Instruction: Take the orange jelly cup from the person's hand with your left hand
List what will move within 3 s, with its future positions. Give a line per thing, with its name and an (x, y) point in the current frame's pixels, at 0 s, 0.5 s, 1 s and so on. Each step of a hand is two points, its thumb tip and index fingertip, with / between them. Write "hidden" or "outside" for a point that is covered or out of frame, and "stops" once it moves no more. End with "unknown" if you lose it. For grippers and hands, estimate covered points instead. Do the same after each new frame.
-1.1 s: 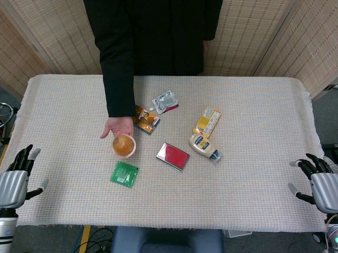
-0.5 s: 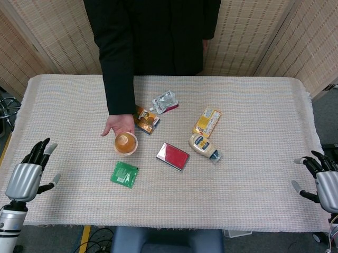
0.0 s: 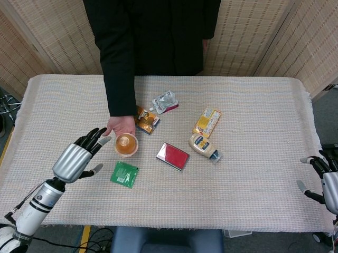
orange jelly cup: (126, 144) (127, 146) (127, 146) (126, 144) (122, 149) (108, 164) (96, 166)
left robot hand: (102, 164)/(111, 137) (127, 162)/(141, 136) (128, 157)/(138, 138) (129, 154)/(136, 140) (124, 158)/(131, 141) (110, 171)/(117, 156) (97, 173)/(104, 159)

